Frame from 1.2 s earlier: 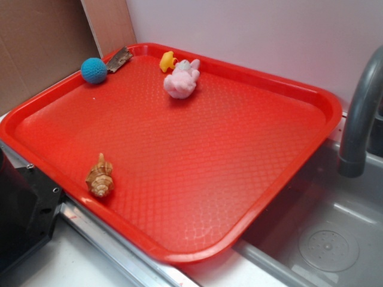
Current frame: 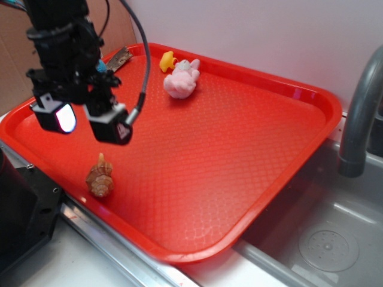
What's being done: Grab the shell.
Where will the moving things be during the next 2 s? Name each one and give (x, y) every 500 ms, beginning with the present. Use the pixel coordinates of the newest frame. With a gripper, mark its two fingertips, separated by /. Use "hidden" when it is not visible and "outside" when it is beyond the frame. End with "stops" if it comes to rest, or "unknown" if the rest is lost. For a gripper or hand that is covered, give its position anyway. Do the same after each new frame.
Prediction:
brown spiral seashell: (100, 178) (100, 178) (99, 166) (97, 135) (92, 78)
robot's right gripper: (74, 132)/(118, 139) (83, 166)/(125, 179) (87, 184)/(124, 196) (94, 159)/(120, 174) (92, 41)/(114, 52)

